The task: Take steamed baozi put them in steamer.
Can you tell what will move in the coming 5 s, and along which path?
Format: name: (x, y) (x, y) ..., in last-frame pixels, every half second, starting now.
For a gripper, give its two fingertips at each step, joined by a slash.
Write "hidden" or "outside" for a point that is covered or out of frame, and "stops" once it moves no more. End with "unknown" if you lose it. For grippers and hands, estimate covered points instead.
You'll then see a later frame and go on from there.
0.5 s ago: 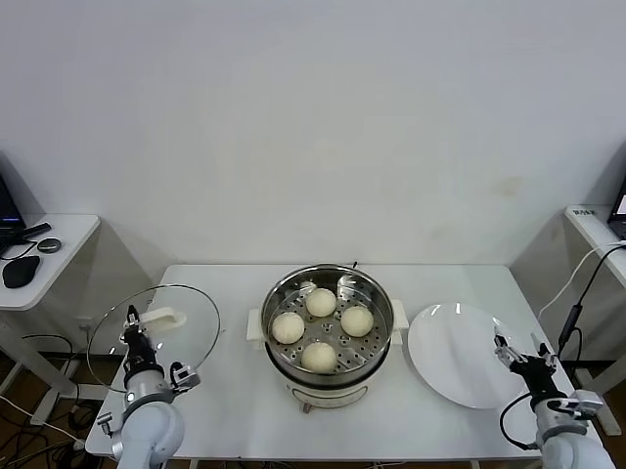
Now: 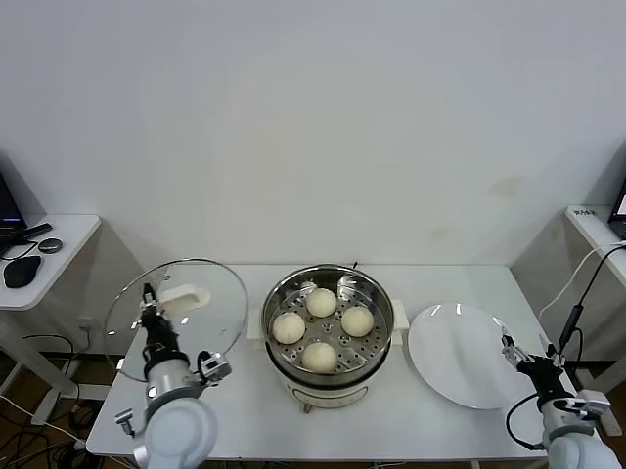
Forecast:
glass lid with white handle: (176, 320) (242, 314) (307, 307) (331, 307) (328, 311) (327, 315) stops
robot's left gripper: (146, 285)/(149, 288) (228, 277)/(230, 280) (302, 269)/(303, 272) (324, 271)/(324, 274) (318, 272)/(318, 275) (315, 276)/(315, 279) (316, 279)/(316, 282) (316, 281)/(316, 284) (322, 281)/(324, 300) (287, 274)/(300, 304) (171, 284)/(214, 305)
robot's right gripper: (545, 334)/(509, 326) (539, 342)/(503, 334) (535, 348)/(499, 341) (534, 350)/(498, 343) (532, 351)/(496, 343) (529, 353)/(493, 345) (529, 353)/(493, 346) (528, 353)/(492, 346) (527, 353)/(491, 346) (517, 353)/(481, 348) (493, 355)/(455, 356)

